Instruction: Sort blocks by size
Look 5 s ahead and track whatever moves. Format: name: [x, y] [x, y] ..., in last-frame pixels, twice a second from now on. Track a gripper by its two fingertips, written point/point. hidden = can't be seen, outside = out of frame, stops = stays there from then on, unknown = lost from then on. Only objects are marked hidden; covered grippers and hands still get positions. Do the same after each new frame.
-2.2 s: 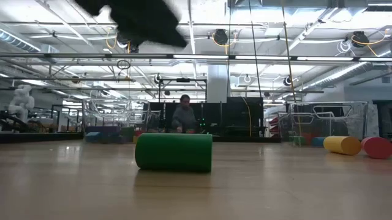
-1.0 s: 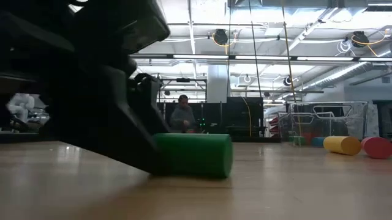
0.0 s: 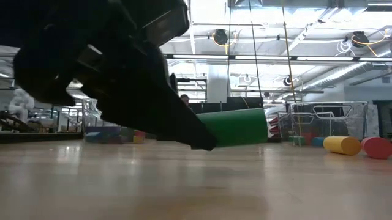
green cylinder block: [228, 129] [258, 89] [288, 50] [307, 25] [311, 22] [316, 19] [349, 18] hidden hidden hidden hidden
robot's left gripper: [208, 141]/[208, 144] [245, 104]/[253, 100] [269, 70]/[278, 65] [281, 43]/[293, 33] [288, 29]/[301, 15] [288, 27]/[301, 14] [267, 74]/[289, 59] [264, 79]/[285, 67] [247, 96]/[269, 89] [247, 97]/[268, 90] [246, 94]/[268, 87]
robot's right gripper: outside outside/[345, 2] outside/[294, 5] outside/[292, 24] outside/[292, 18] outside/[296, 13] [372, 39]/[350, 49] outside outside outside [339, 38]/[340, 49]

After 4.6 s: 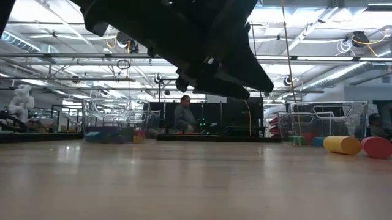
yellow cylinder block: [342, 145] [342, 145] [342, 145] [342, 145] [342, 145] [342, 145] [342, 145] [347, 145] [351, 143] [345, 123] [341, 98]
red cylinder block: [377, 147] [377, 147] [377, 147] [377, 147] [377, 147] [377, 147] [377, 147] [381, 148] [389, 147] stops
robot's left gripper: [248, 96]/[269, 88] [246, 94]/[268, 87] [268, 125]/[288, 119] [290, 132]/[315, 123] [279, 108]/[302, 99] [285, 132]/[310, 126] [245, 104]/[264, 107] [209, 108]/[225, 111] [210, 96]/[226, 97] stops
robot's right gripper: outside [328, 43]/[330, 52] [296, 37]/[298, 46] [314, 48]/[314, 55] [313, 47]/[315, 55] [343, 79]/[349, 79] [328, 124]/[339, 124] [324, 137]/[338, 138] [327, 153]/[334, 153] [313, 135]/[318, 137] [319, 76]/[320, 84]

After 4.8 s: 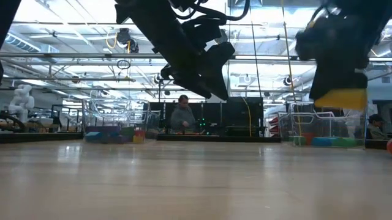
robot's left gripper: [210, 96]/[226, 98] [210, 96]/[225, 98] [210, 96]/[226, 97] [210, 96]/[226, 97] [211, 96]/[227, 96] [211, 96]/[227, 97] [210, 96]/[226, 97] [209, 98]/[224, 99] [209, 98]/[224, 99] [207, 99]/[223, 100] [204, 101]/[218, 104]
robot's right gripper: [311, 102]/[315, 108] [356, 42]/[352, 56] outside outside outside outside outside outside outside [355, 111]/[336, 110] [382, 120]/[345, 119]

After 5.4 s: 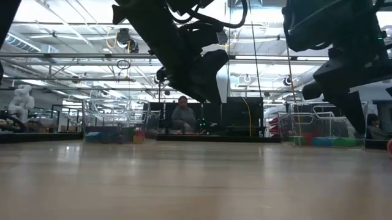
red cylinder block: [391, 147] [391, 147] [391, 147] [391, 147] [391, 147] [391, 147] [391, 147] [386, 140] [366, 107] [368, 77] [387, 62]
robot's left gripper: [204, 101]/[219, 104] [203, 101]/[218, 105] [207, 110]/[218, 113] [211, 113]/[219, 116] [215, 114]/[223, 115] [215, 114]/[222, 115] [215, 114]/[222, 115] [214, 115]/[221, 116] [209, 123]/[216, 124] [207, 127]/[213, 128] [209, 125]/[216, 126]
robot's right gripper: outside/[375, 135] [365, 110]/[332, 110] [343, 119]/[343, 120] [365, 123]/[363, 129] outside outside outside outside [347, 112]/[345, 122] outside/[372, 81] outside

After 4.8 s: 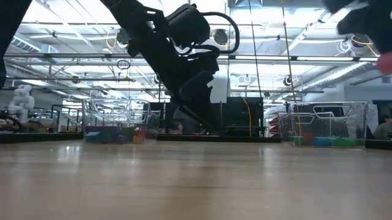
clear plastic bin with blocks: [118, 122] [118, 122] [118, 122] [118, 122] [118, 122] [118, 122] [118, 122] [118, 122] [117, 122] [101, 121] [86, 121]
robot's left gripper: [208, 126]/[216, 127] [209, 125]/[217, 126] [209, 126]/[216, 127] [209, 126]/[217, 126] [209, 125]/[217, 126] [207, 127]/[214, 128] [206, 127]/[213, 129] [196, 132]/[202, 136] [186, 125]/[193, 130] [157, 132]/[167, 137] [134, 134]/[142, 141]
robot's right gripper: outside outside outside outside outside/[388, 65] [363, 104]/[361, 101] [360, 113]/[360, 113] [366, 107]/[366, 107] [339, 96]/[339, 96] [335, 93]/[335, 93] [336, 92]/[336, 92]

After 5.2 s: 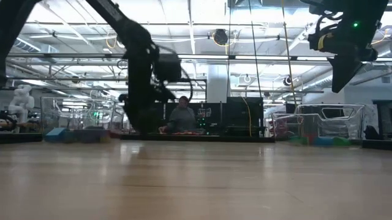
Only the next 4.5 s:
robot's left gripper: [133, 131]/[140, 138] [155, 104]/[161, 107] [94, 126]/[98, 137] [65, 121]/[69, 134] [48, 118]/[56, 129] [85, 107]/[94, 112] [161, 59]/[168, 49] [179, 12]/outside [172, 17]/[174, 12] [167, 42]/[168, 41]
robot's right gripper: [336, 92]/[336, 92] [334, 90]/[334, 90] [332, 92]/[332, 92] [331, 91]/[331, 91] [333, 90]/[333, 90] [292, 63]/[292, 63] [268, 38]/[268, 38] outside outside outside

